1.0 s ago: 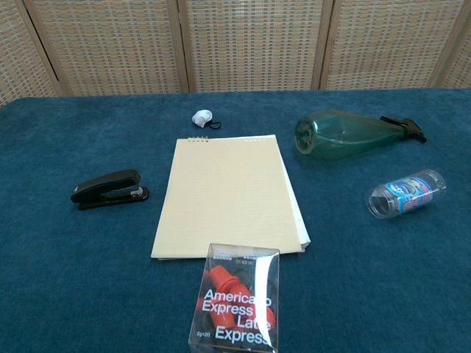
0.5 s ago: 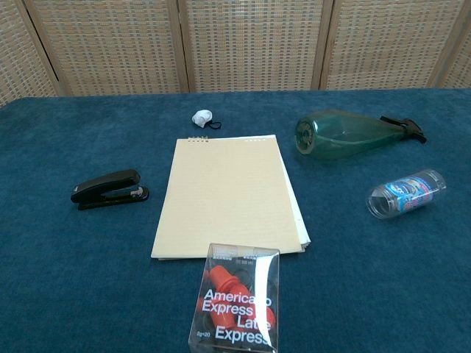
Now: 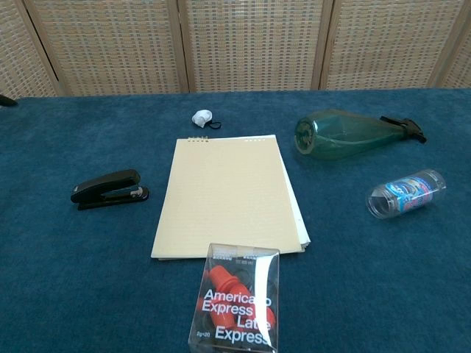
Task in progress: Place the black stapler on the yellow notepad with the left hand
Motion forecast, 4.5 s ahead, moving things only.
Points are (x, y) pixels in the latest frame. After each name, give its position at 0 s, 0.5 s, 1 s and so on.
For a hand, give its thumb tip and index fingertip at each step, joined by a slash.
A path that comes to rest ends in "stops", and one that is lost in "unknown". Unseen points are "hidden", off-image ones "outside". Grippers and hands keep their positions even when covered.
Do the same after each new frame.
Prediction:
black stapler: (110, 190) (110, 190) (110, 190) (110, 190) (108, 184) (124, 158) (194, 138) (227, 176) (219, 195) (219, 195)
left robot hand: (0, 154)/(16, 104) (76, 203)/(94, 159) (96, 202)/(106, 173) (106, 203)/(112, 177) (108, 198)/(111, 172) (124, 172)/(127, 145) (190, 153)/(197, 125) (223, 188)/(232, 163) (218, 199)/(248, 128) (105, 140)/(121, 57)

